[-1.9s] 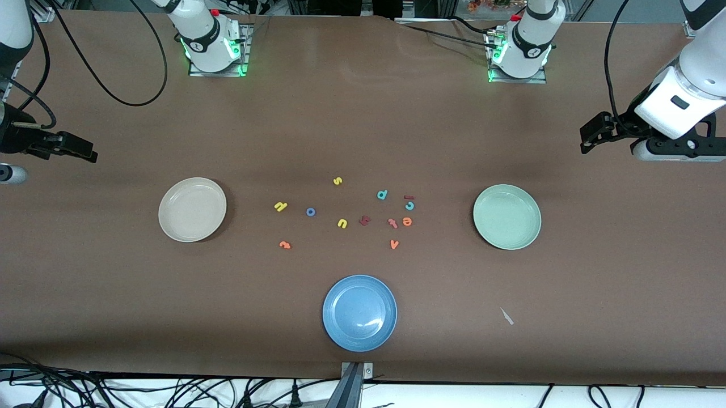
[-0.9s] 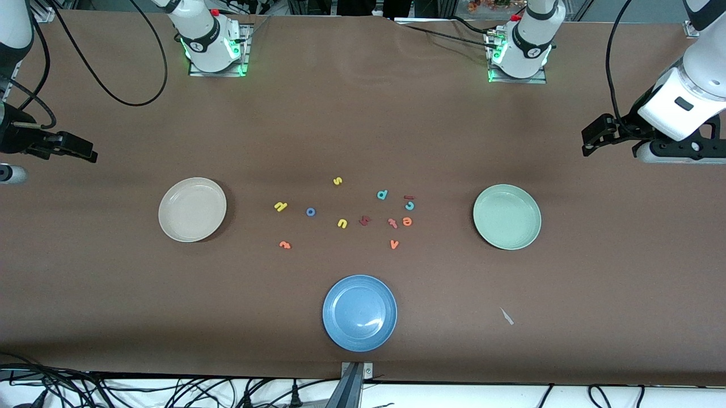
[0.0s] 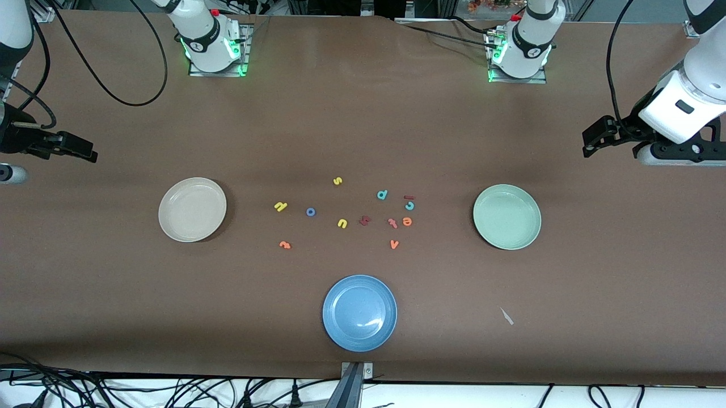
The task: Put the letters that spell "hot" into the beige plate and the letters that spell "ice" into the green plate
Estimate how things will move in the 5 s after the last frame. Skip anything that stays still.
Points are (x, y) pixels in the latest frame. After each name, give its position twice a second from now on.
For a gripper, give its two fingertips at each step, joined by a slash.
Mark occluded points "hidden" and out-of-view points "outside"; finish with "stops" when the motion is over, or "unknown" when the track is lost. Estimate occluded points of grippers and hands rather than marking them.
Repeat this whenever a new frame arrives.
robot's left gripper: (586, 153)/(631, 153) (588, 153)/(633, 153) (588, 153)/(633, 153) (587, 152)/(633, 153) (589, 152)/(635, 152) (589, 151)/(634, 152) (553, 161)/(593, 163) (490, 174)/(526, 181) (444, 209)/(476, 217) (410, 218)/(439, 228) (394, 217)/(421, 231)
robot's right gripper: (52, 155)/(94, 158) (52, 155)/(94, 158) (52, 155)/(94, 158) (52, 155)/(94, 158) (54, 154)/(96, 157) (97, 156)/(135, 159) (193, 176)/(221, 194) (262, 197)/(277, 222) (273, 199)/(285, 223) stops

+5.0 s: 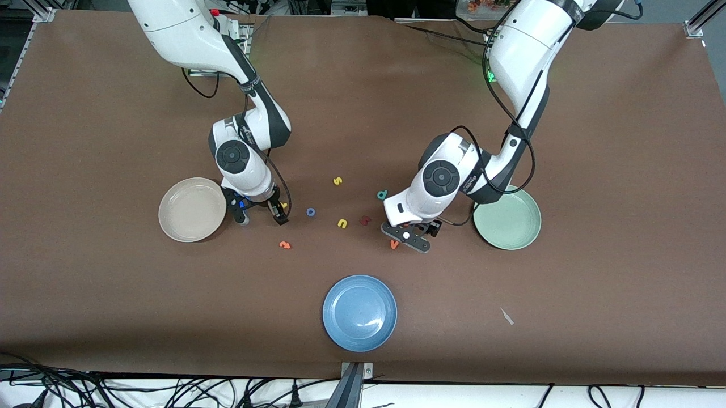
yellow letter h: (280, 206) (280, 206) (276, 207) hidden (186, 206) stops
robot's left gripper: (395, 217)/(422, 231) (398, 215)/(418, 231) (403, 218)/(415, 229) (405, 219)/(412, 226) (410, 225)/(416, 230) (458, 232)/(465, 237) (504, 228)/(512, 232) (498, 213)/(506, 217) (492, 209)/(515, 220) (447, 198)/(477, 206) (409, 199)/(434, 196)
robot's right gripper: (273, 197)/(283, 219) (279, 204)/(284, 215) (276, 203)/(280, 209) (219, 201)/(227, 205) (179, 201)/(189, 203) (194, 201)/(225, 208) (235, 218)/(266, 214) (256, 233)/(285, 223) (265, 245)/(292, 232) (266, 249)/(291, 235) (273, 250)/(294, 237)

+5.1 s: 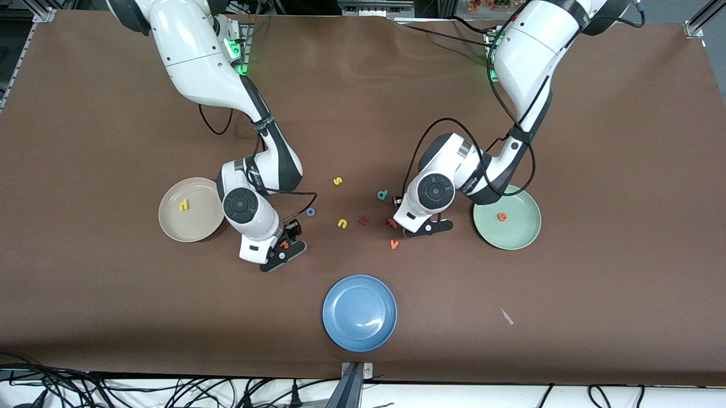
orange letter t: (285, 245) (285, 245) (285, 245) (248, 233) (215, 221) (206, 216) hidden (208, 215) stops
robot's left gripper: (403, 201)/(428, 196) (397, 207)/(416, 202) (399, 207)/(415, 202) (400, 206)/(415, 203) (403, 206)/(413, 204) (404, 207)/(412, 205) (418, 212)/(427, 210) (471, 223)/(479, 223) (490, 215)/(498, 215) (485, 215)/(495, 215) (480, 213)/(510, 216)
robot's right gripper: (274, 250)/(293, 239) (278, 249)/(290, 242) (281, 248)/(286, 245) (248, 239)/(254, 236) (206, 216)/(212, 215) (202, 210)/(219, 210) (264, 198)/(292, 205) (293, 201)/(319, 210) (301, 205)/(325, 214) (305, 208)/(320, 214) (308, 211)/(316, 214)

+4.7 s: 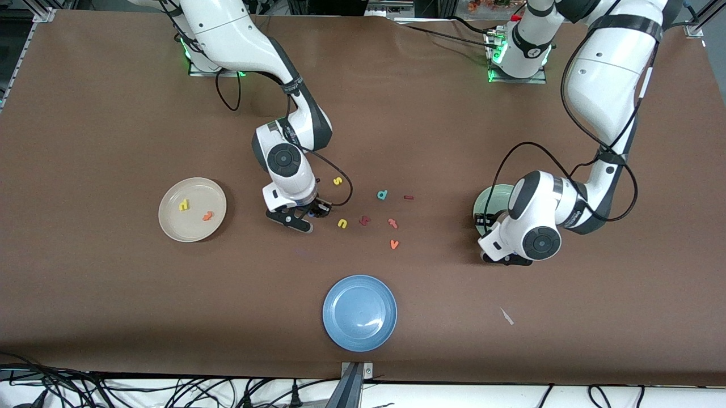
robot's left gripper: (482, 215)/(503, 217) (462, 205)/(493, 209) (422, 192)/(453, 197) (404, 178)/(433, 190) (408, 176)/(428, 199) (409, 181)/(421, 205) (404, 184)/(410, 205) (408, 188)/(412, 205) (409, 194)/(410, 200) (410, 200)/(411, 202) (453, 208)/(453, 210)
robot's right gripper: (307, 210)/(317, 215) (308, 211)/(316, 214) (281, 217)/(289, 220) (226, 219)/(235, 220) (192, 209)/(202, 208) (183, 205)/(211, 206) (182, 206)/(210, 213) (178, 204)/(206, 212) (157, 201)/(189, 208) (120, 180)/(158, 183) (92, 156)/(134, 159)

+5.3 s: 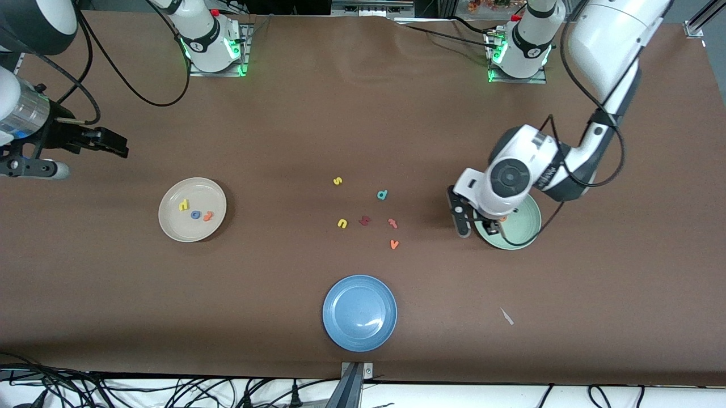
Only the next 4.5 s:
robot's left gripper: (480, 215)/(480, 217) (497, 205)/(497, 207) (495, 201)/(496, 203) (494, 196)/(497, 210) (500, 190)/(513, 220) (519, 193)/(545, 219) (548, 184)/(587, 205) (601, 156)/(650, 168) (595, 154)/(642, 155) (592, 139)/(639, 139)

